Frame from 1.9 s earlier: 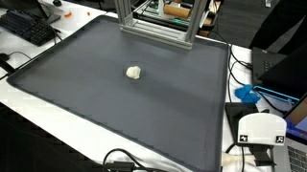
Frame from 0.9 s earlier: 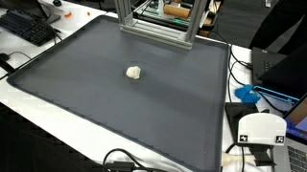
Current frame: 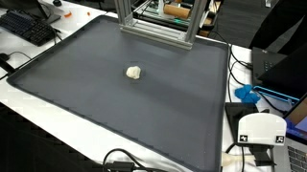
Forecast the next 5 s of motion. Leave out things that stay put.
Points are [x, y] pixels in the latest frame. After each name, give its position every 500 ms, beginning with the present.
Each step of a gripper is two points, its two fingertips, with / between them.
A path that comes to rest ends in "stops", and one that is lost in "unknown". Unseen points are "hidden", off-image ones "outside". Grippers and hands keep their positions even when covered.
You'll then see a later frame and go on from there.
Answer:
wooden dough roller: [177, 8] [177, 8] [177, 8] [177, 8] [177, 8] [176, 7] [173, 6] [168, 7] [165, 14] [164, 20] [161, 26]

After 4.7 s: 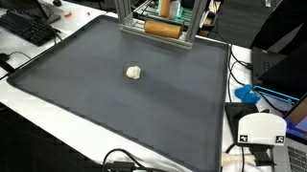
wooden dough roller: [164, 21] [158, 30] [144, 42] [137, 50] [134, 55] [133, 60] [132, 63] [133, 61] [134, 59] [136, 56] [137, 54]
gripper: outside outside [138, 10]/[155, 14] [129, 21]/[145, 26] [127, 31]/[141, 36] [126, 36]/[140, 40] [125, 38]/[139, 43] [126, 37]/[140, 42] [128, 35]/[142, 40] [129, 34]/[143, 38] [129, 33]/[143, 37]

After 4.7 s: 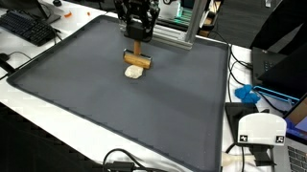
wooden dough roller: [138, 54] [137, 55] [136, 55] [136, 57] [135, 60] [131, 61] [129, 63] [131, 62] [136, 61] [141, 60] [141, 60]
gripper: [130, 33]/[144, 37] [127, 31]/[140, 37] [126, 28]/[136, 36] [133, 31]/[139, 39] [132, 34]/[137, 42] [127, 35]/[131, 43] [124, 36]/[129, 44] [128, 36]/[133, 44] [134, 35]/[140, 44] [137, 35]/[144, 43] [136, 36]/[144, 44]

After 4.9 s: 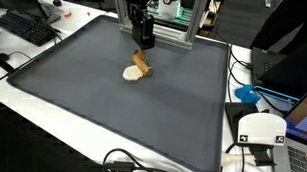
wooden dough roller: [141, 60] [138, 62] [136, 65] [135, 68] [138, 69] [136, 64] [135, 62] [137, 63] [137, 64] [138, 66] [140, 67]
gripper: [137, 35]/[144, 44] [134, 37]/[143, 45] [131, 40]/[142, 47] [128, 43]/[142, 49] [129, 44]/[145, 48] [124, 39]/[142, 40] [122, 39]/[139, 38] [125, 43]/[141, 40] [126, 43]/[142, 40] [128, 45]/[144, 43] [130, 46]/[146, 44]

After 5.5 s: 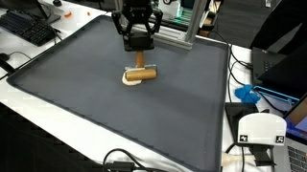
wooden dough roller: [141, 68] [138, 64] [137, 42] [138, 27] [142, 20] [151, 13] [161, 9] [169, 5] [173, 2] [177, 2] [177, 4]
gripper: [131, 46]/[148, 45] [128, 40]/[146, 39] [125, 11]/[144, 13] outside outside outside outside outside outside outside outside

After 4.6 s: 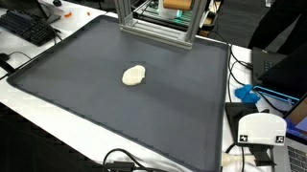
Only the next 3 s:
wooden dough roller: [177, 1] [177, 5] [176, 8] stops

